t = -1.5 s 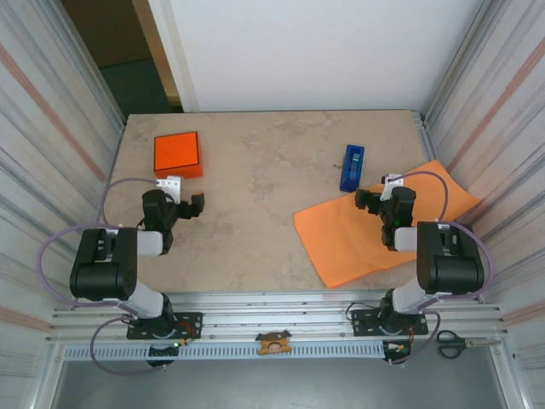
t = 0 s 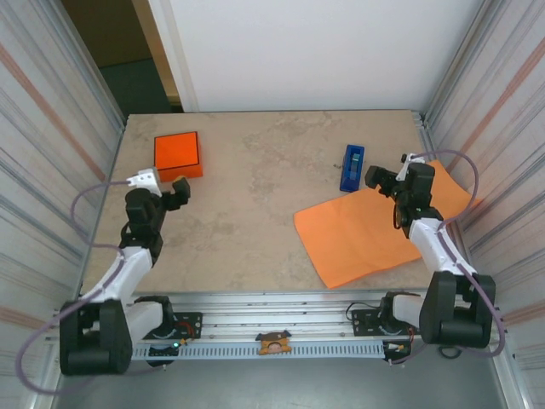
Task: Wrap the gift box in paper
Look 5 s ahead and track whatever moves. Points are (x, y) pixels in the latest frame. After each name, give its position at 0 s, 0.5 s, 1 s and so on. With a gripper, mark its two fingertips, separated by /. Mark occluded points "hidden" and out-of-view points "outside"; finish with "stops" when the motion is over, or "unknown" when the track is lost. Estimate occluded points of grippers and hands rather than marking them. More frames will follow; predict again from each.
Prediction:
orange wrapping paper: (381, 224) (365, 226) (349, 227) (338, 229) (331, 231) (317, 231) (294, 230) (268, 230) stops
robot's left gripper: (152, 185)/(181, 179) (185, 208)/(203, 197) (203, 212)/(221, 204) (204, 215)/(222, 206) (265, 212)/(280, 211) (266, 236)/(282, 233) (228, 237)/(243, 230) (205, 232)/(219, 222) (220, 230)/(232, 222) (217, 241)/(226, 234) (198, 201)/(214, 189)
robot's right gripper: (373, 170)/(400, 179) (346, 221)/(363, 231) (302, 236)/(316, 244) (253, 213)/(265, 221) (344, 210)/(355, 221) (341, 225)/(353, 237) (298, 229)/(312, 237) (268, 220)/(282, 227) (299, 211)/(312, 218) (307, 221)/(318, 226) (286, 199)/(299, 203)

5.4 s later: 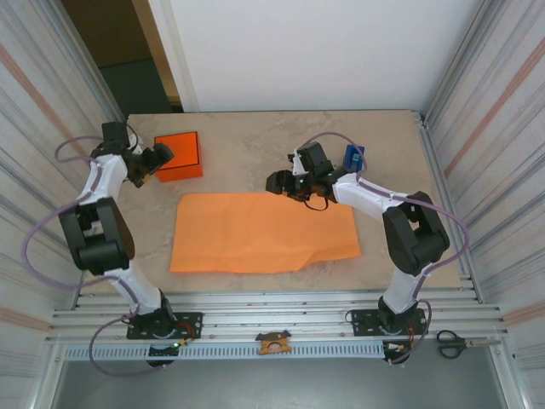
orange gift box with black trim: (178, 156) (178, 156) (205, 159) (222, 161) (239, 162) (255, 164) (256, 159) (262, 196) (267, 223) stops
robot's left gripper: (151, 175)/(170, 158) (156, 162)/(173, 149) (187, 161)/(199, 153) (229, 169)/(242, 160) (234, 172)/(247, 162) (237, 168)/(246, 158) (238, 164)/(246, 154) (240, 201)/(251, 192) (243, 227)/(255, 219) stops
robot's right gripper: (267, 187)/(281, 191) (263, 183)/(279, 190) (265, 180)/(281, 189) (266, 168)/(280, 179) (270, 158)/(282, 169) (269, 153)/(278, 163) (272, 148)/(282, 159) (275, 183)/(286, 193) (277, 211)/(289, 220) (278, 212)/(290, 221) (278, 216)/(291, 225)

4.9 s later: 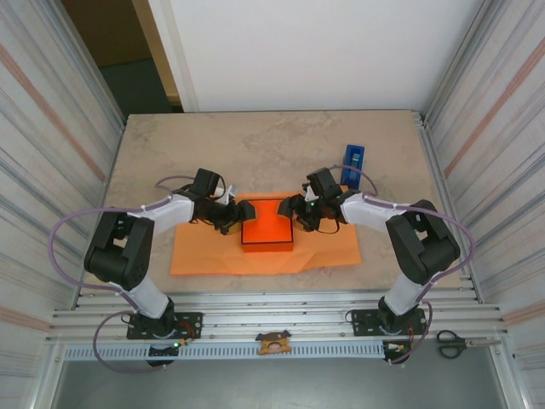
robot's left gripper: (244, 227)/(257, 219) (244, 228)/(257, 220) (244, 228)/(257, 220) (245, 228)/(258, 221) (244, 227)/(258, 220) (244, 227)/(257, 220) (241, 228)/(256, 220) (232, 216)/(253, 207) (222, 216)/(244, 209) stops
robot's right gripper: (278, 214)/(291, 222) (278, 216)/(290, 224) (277, 216)/(291, 225) (278, 216)/(291, 224) (278, 216)/(290, 223) (278, 216)/(290, 224) (277, 216)/(290, 224) (299, 197)/(317, 208) (351, 224)/(365, 240) (345, 231)/(355, 243) (345, 234)/(348, 237)

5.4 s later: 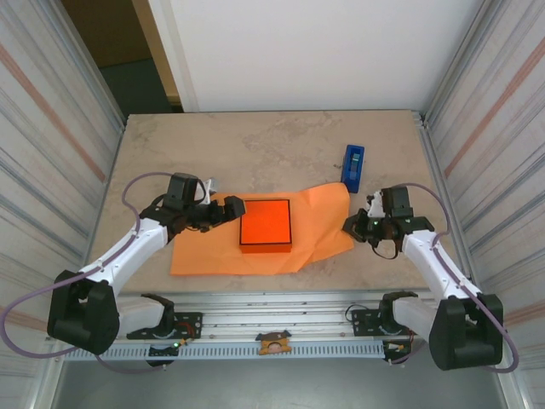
orange wrapping paper: (262, 230) (250, 231) (241, 232) (238, 233) stops
robot's left gripper: (225, 219)/(245, 210) (232, 215)/(246, 207) (237, 216)/(250, 207) (244, 214)/(255, 206) (256, 207)/(267, 197) (268, 209)/(275, 202) (271, 207)/(273, 205) (271, 208)/(271, 207) (266, 213)/(267, 213) (262, 216)/(262, 216) (248, 220)/(260, 216)
robot's right gripper: (342, 228)/(342, 228) (309, 217)/(309, 217) (298, 213)/(300, 213) (287, 213)/(288, 213) (275, 215)/(276, 215) (269, 218)/(270, 218) (267, 218)/(268, 218) (264, 216)/(272, 217) (292, 204)/(308, 211) (283, 218)/(302, 228) (278, 226)/(298, 235)

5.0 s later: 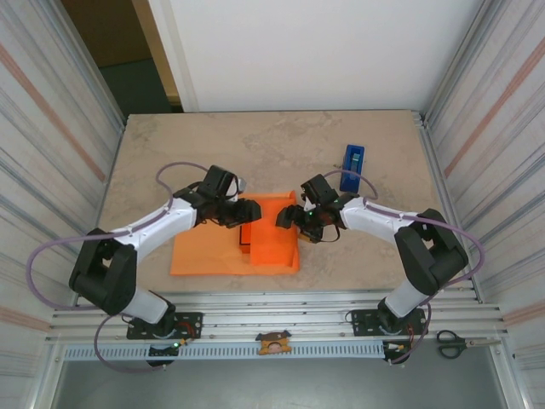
orange wrapping paper: (236, 233) (235, 233) (234, 233) (241, 230) (249, 225) stops
orange gift box with black trim: (266, 225) (265, 225) (265, 226) (272, 222) (280, 217) stops
robot's left gripper: (248, 220)/(260, 216) (235, 224)/(257, 217) (242, 228)/(258, 223) (248, 225)/(260, 220) (257, 218)/(268, 213) (258, 218)/(268, 213) (258, 218)/(268, 213) (253, 217)/(271, 209) (254, 218)/(270, 212) (258, 217)/(269, 213) (259, 217)/(269, 213)
robot's right gripper: (278, 226)/(298, 235) (274, 228)/(294, 236) (272, 228)/(292, 236) (276, 222)/(296, 232) (290, 204)/(310, 214) (301, 195)/(320, 205) (290, 212)/(306, 221) (289, 212)/(303, 220) (289, 212)/(303, 220) (289, 211)/(305, 221) (296, 204)/(314, 214)

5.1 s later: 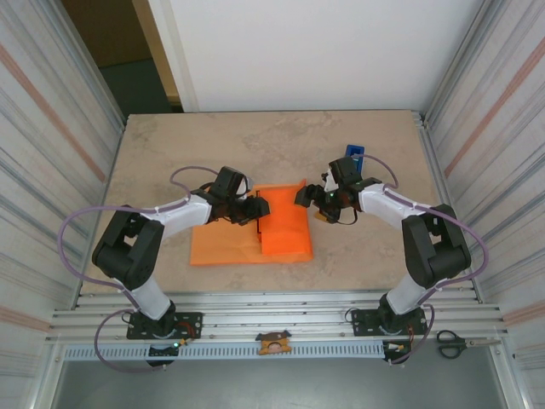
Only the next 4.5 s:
robot's left gripper: (259, 217)/(269, 213) (260, 217)/(269, 213) (260, 217)/(269, 213) (260, 217)/(268, 214) (260, 217)/(268, 214) (257, 217)/(270, 212) (215, 218)/(234, 208) (184, 249)/(201, 233) (194, 248)/(207, 235) (202, 238)/(211, 226)
robot's right gripper: (296, 203)/(314, 214) (292, 194)/(308, 204) (288, 196)/(305, 205) stops

